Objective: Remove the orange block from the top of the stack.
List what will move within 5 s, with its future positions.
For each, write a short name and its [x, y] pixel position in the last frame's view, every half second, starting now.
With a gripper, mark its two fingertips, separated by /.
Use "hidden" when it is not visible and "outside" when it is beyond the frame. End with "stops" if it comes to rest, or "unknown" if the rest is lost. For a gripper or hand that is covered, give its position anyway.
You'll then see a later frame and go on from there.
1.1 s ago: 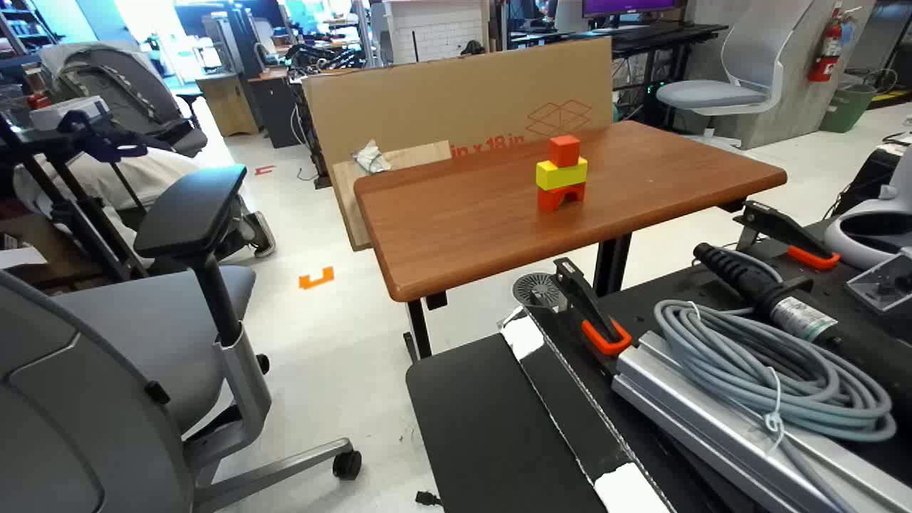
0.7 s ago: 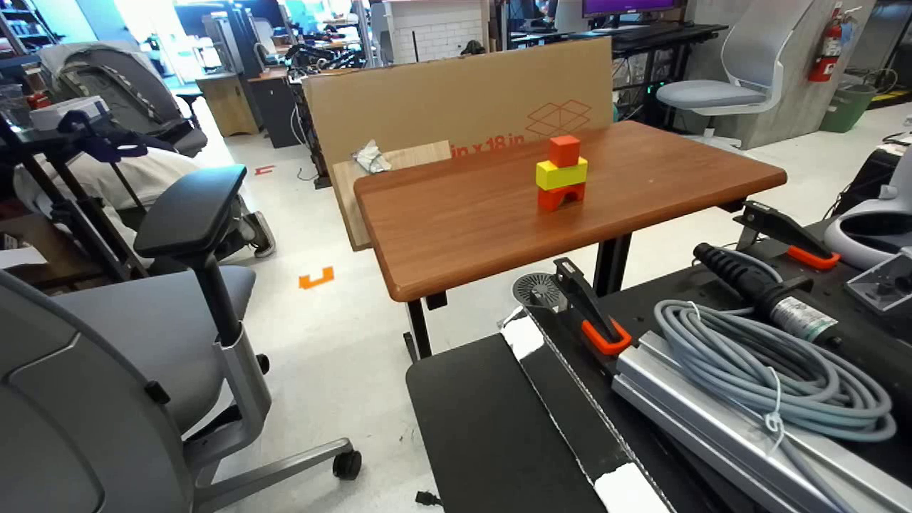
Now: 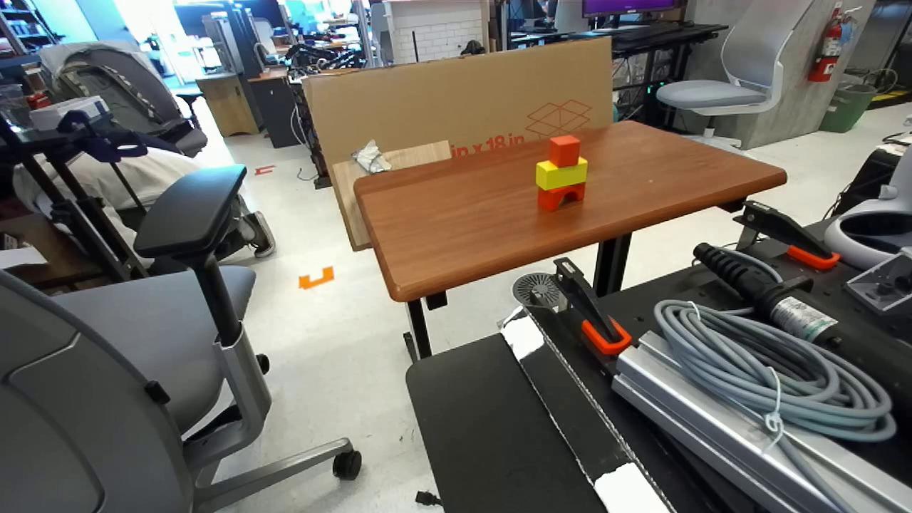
orange cube block: [564, 151] [564, 151] [564, 151] [564, 151] [564, 151] [564, 151] [564, 148] [577, 125] [596, 121] [613, 137] [606, 145]
gripper: outside [645, 51]/[573, 59] [606, 111]/[545, 121] [580, 139]/[523, 150] [581, 141]/[524, 153] [590, 144]/[533, 156] [576, 149]/[551, 154] [582, 127]/[560, 131] [613, 112]/[593, 116] [618, 143]/[602, 147] [606, 153]/[591, 157]

